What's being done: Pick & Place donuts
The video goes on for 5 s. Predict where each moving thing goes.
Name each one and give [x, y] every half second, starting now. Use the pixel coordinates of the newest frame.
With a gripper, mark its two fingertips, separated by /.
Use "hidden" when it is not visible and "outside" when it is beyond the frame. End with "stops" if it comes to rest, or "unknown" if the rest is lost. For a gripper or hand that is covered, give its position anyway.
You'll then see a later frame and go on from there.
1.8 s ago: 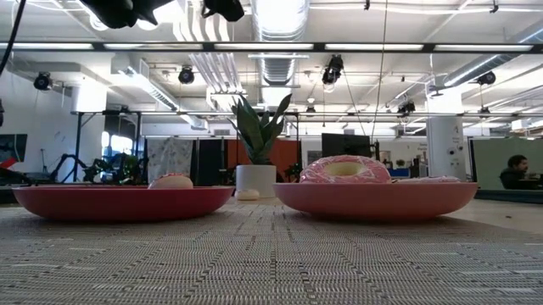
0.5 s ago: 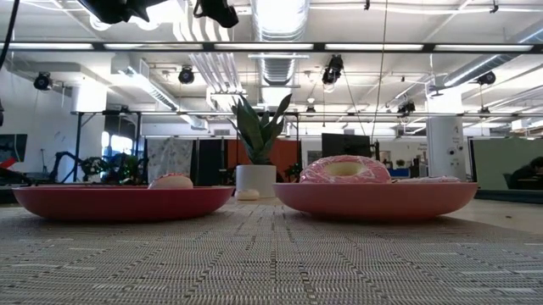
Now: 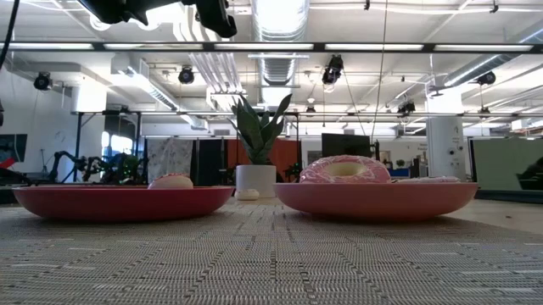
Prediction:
robot's left gripper: outside outside outside [183, 91]/[183, 90] [145, 164]/[145, 163] [124, 197]/[131, 191] [113, 173]/[124, 168] [168, 156]/[174, 155] [174, 167]/[180, 168] [171, 171]/[178, 169] [162, 196]/[168, 194]
robot's right gripper: outside outside outside [361, 4]/[368, 8] [350, 23]/[357, 25] [343, 32]/[351, 33] stops

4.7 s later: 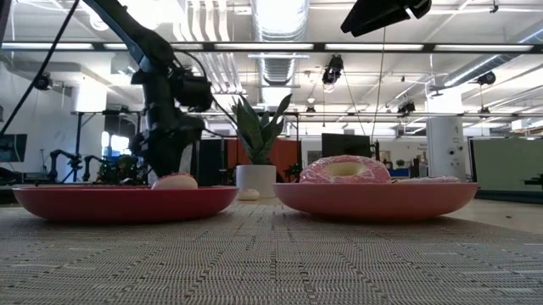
small donut with dark icing: hidden hidden hidden [159, 165] [104, 176] hidden hidden hidden hidden hidden hidden
robot's left gripper: [168, 181]/[174, 178] [175, 195]/[181, 192] [184, 194]/[184, 194] [144, 136]/[144, 136] [83, 176]/[83, 176] [79, 169]/[87, 160] [141, 65]/[147, 51] [135, 52]/[139, 39] [131, 46]/[134, 33] [129, 39]/[131, 25] [161, 92]/[167, 83]
robot's right gripper: [343, 32]/[352, 35] [343, 32]/[352, 35] [343, 32]/[352, 35] [344, 33]/[353, 35] [334, 48]/[342, 54] [310, 59]/[320, 66] [277, 140]/[292, 152] [256, 172]/[272, 178] [248, 183]/[265, 186] [250, 175]/[263, 178] [274, 97]/[281, 98]

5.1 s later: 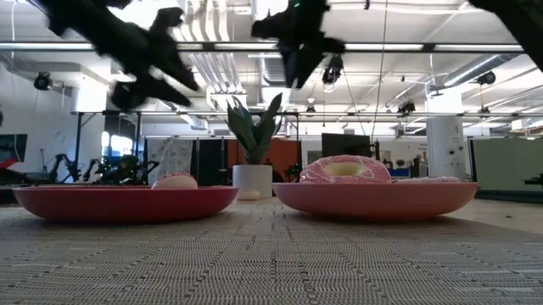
small donut with white icing: [247, 195] [247, 195] [246, 195] [246, 195] hidden hidden hidden hidden hidden hidden [112, 149]
robot's left gripper: [190, 100]/[197, 89] [242, 149]/[245, 147] [262, 166]/[262, 166] [263, 187]/[263, 187] [231, 197]/[231, 197] [216, 152]/[216, 152] [200, 158]/[205, 154] [191, 181]/[202, 177] [189, 192]/[196, 191] [180, 183]/[180, 183] [132, 122]/[132, 122]
robot's right gripper: [289, 88]/[296, 89] [352, 61]/[357, 61] [374, 59]/[379, 60] [379, 62]/[383, 63] [377, 62]/[382, 63] stops

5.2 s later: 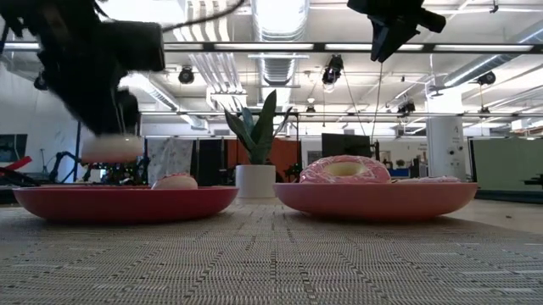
small donut with white icing: [112, 149] [119, 194] hidden hidden hidden hidden hidden hidden hidden hidden hidden
robot's left gripper: [123, 145]/[123, 145] [126, 185]/[125, 183] [168, 80]/[167, 67] [181, 44]/[181, 29] [190, 30]/[183, 14] [154, 65]/[147, 51] [150, 70]/[144, 54] [120, 27]/[109, 10] [86, 26]/[64, 12] [104, 54]/[87, 46] [104, 54]/[87, 44]
robot's right gripper: [373, 61]/[378, 61] [374, 61]/[378, 62] [373, 62]/[376, 63] [428, 56]/[430, 60] [420, 16]/[417, 23] [441, 40]/[439, 46] [434, 85]/[432, 90] stops

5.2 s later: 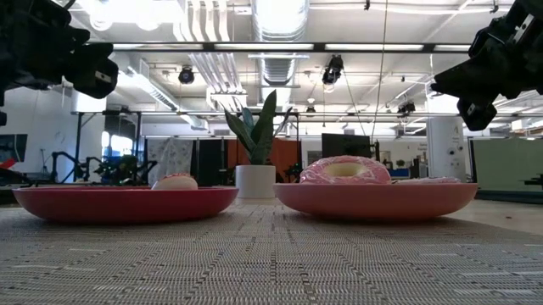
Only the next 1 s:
robot's right gripper: [434, 83]/[432, 88] [478, 23]/[470, 28] [481, 39]/[473, 43]

